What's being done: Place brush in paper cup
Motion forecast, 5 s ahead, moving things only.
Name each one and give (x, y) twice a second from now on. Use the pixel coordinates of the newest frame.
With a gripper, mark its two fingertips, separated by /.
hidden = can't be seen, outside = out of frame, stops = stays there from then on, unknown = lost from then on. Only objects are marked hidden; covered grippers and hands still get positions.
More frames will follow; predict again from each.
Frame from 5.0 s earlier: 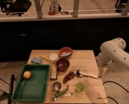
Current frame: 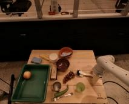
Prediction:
white dish brush with black bristles: (87, 75) (87, 74) (86, 73) (85, 71) (85, 70) (84, 69) (83, 67) (81, 66) (82, 66) (81, 68) (81, 70)
robot gripper: (93, 84)/(92, 74) (92, 81)/(91, 73) (92, 79)/(91, 71) (91, 76)/(90, 70) (91, 74)/(89, 68) (90, 71)/(89, 67) (89, 68)/(88, 66) (86, 66)/(86, 64) (88, 67)/(87, 65) (88, 71)/(87, 64) (89, 74)/(87, 63)

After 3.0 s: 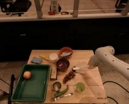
white dish brush with black bristles: (83, 67) (81, 66) (82, 66) (81, 68) (81, 70) (81, 70) (80, 70) (79, 68) (77, 66) (76, 64) (74, 62)
robot gripper: (89, 68)/(88, 66) (86, 66)/(86, 64) (88, 67)/(87, 65) (88, 71)/(87, 64) (89, 74)/(87, 63) (86, 76)/(84, 66) (84, 77)/(81, 68) (82, 74)/(79, 66) (80, 71)/(78, 64) (78, 68)/(76, 62) (77, 66)/(75, 60)

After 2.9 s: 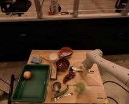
white dish brush with black bristles: (81, 70) (79, 68) (77, 66) (76, 64) (74, 62) (73, 60) (71, 58) (70, 56) (68, 54) (66, 53) (65, 53)
robot gripper: (84, 77)/(81, 68) (82, 74)/(80, 66) (81, 72)/(78, 64) (79, 69)/(77, 62) (77, 66)/(75, 60) (75, 63)/(74, 58) (74, 61)/(72, 56) (72, 58)/(71, 54) (70, 55)/(69, 52) (68, 55)/(67, 52) (67, 54)/(66, 52)

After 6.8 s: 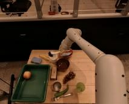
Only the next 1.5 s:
white dish brush with black bristles: (58, 53) (58, 53) (57, 53) (55, 54)
robot gripper: (60, 54)/(59, 51) (60, 54)/(59, 51) (60, 54)/(59, 51) (58, 54)/(57, 52)

